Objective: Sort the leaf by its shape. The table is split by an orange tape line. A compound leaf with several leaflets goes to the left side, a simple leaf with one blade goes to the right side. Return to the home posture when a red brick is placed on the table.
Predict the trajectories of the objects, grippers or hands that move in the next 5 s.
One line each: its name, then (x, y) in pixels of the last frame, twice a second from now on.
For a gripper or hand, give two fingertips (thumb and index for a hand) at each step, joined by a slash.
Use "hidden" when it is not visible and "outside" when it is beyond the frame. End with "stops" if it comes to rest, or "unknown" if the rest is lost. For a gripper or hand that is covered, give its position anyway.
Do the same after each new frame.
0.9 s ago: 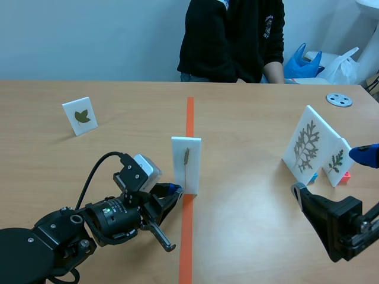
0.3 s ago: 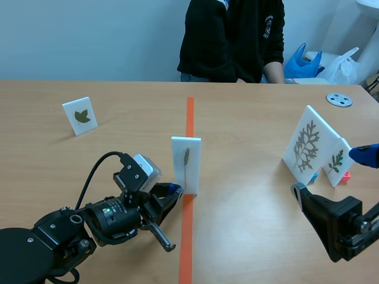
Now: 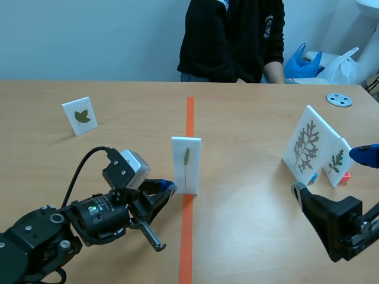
white card with slender grass spike: (187, 166) (187, 166) (187, 166) (187, 166) (187, 166) (187, 166) (187, 167) (187, 167) (191, 169) (173, 149) (106, 116)
robot's left gripper: (171, 185)/(171, 185) (143, 191)/(143, 191) (86, 188)/(86, 188) (66, 169)/(112, 194) (102, 163)/(140, 190) (133, 161)/(164, 188) (170, 160)/(199, 189) (181, 170)/(196, 187) (188, 177)/(188, 177) (187, 156)/(187, 156) (103, 130)/(103, 130)

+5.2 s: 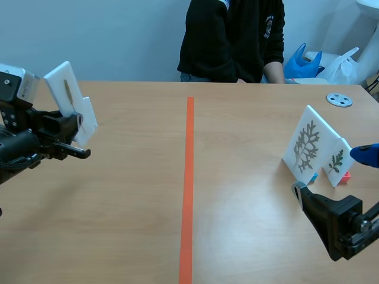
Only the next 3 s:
white card with slender grass spike: (70, 104) (55, 113) (52, 124) (52, 135) stops
human hand on the right: outside outside outside outside outside (330, 79)/(335, 80) (288, 71)/(291, 70)
robot's left gripper: (73, 115)/(73, 115) (58, 124)/(58, 124) (49, 138)/(50, 138) (30, 135)/(67, 134) (8, 101)/(54, 100) (50, 100)/(95, 122) (67, 173)/(111, 192)

